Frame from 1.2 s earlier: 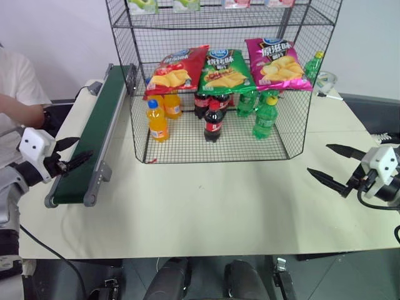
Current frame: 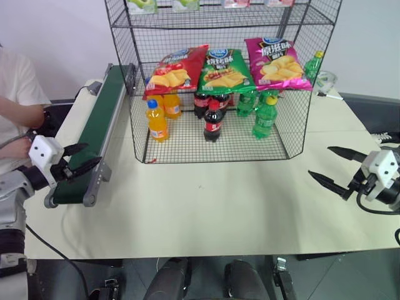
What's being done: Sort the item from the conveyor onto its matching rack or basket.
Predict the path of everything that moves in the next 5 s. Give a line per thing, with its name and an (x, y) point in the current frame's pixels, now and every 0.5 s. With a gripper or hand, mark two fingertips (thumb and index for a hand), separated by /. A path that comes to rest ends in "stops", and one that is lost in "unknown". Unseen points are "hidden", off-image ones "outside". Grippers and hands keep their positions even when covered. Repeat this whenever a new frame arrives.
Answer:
red chip bag: (177, 71) (177, 71) (118, 59) (75, 45) (105, 54) (114, 79) (107, 90) (103, 103) (99, 117) (92, 133) (83, 153)
left gripper: (88, 144)/(102, 157) (86, 139)/(99, 151) (83, 139)/(97, 152) (82, 139)/(97, 152) (82, 138)/(98, 151) (82, 139)/(98, 150) (83, 146)/(97, 158) (67, 164)/(78, 183) (51, 181)/(61, 202) (46, 192)/(58, 205) (51, 193)/(62, 205)
right gripper: (327, 148)/(308, 171) (327, 148)/(309, 172) (327, 147)/(308, 171) (327, 147)/(308, 171) (326, 150)/(308, 174) (325, 152)/(307, 176) (324, 151)/(305, 175) (283, 164)/(271, 190) (249, 173)/(244, 202) (246, 171)/(241, 201) (247, 170)/(242, 200)
human hand: (33, 138)/(39, 145) (88, 92)/(101, 106) (73, 35)/(84, 49) (47, 21)/(54, 31) (99, 56)/(108, 66) (90, 82)/(101, 92) (49, 112)/(60, 118) (46, 125)/(54, 130) (42, 126)/(50, 130) (37, 128)/(45, 132) (36, 129)/(44, 134)

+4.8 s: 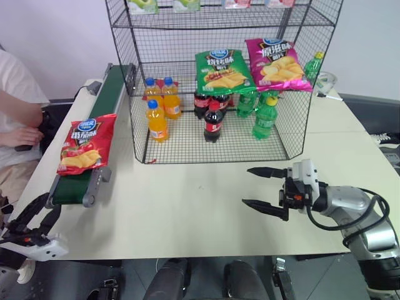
red chip bag: (87, 144) (79, 166) (71, 188) (70, 180) (78, 161) (118, 123) (151, 80) (153, 62) (156, 69) (156, 73) (156, 74)
left gripper: (49, 193)/(61, 205) (54, 192)/(63, 204) (58, 191)/(65, 202) (62, 186)/(64, 191) (67, 160)/(70, 165) (105, 119)/(107, 123) (139, 76)/(142, 81) (143, 58)/(145, 63) (149, 64)/(151, 69) (141, 65)/(152, 86) (150, 76)/(159, 96)
right gripper: (247, 170)/(242, 200) (247, 170)/(242, 200) (248, 170)/(242, 200) (249, 169)/(243, 198) (255, 159)/(246, 187) (268, 132)/(250, 157) (263, 131)/(244, 155) (261, 132)/(241, 156) (261, 132)/(241, 156) (262, 133)/(242, 156) (260, 135)/(241, 159)

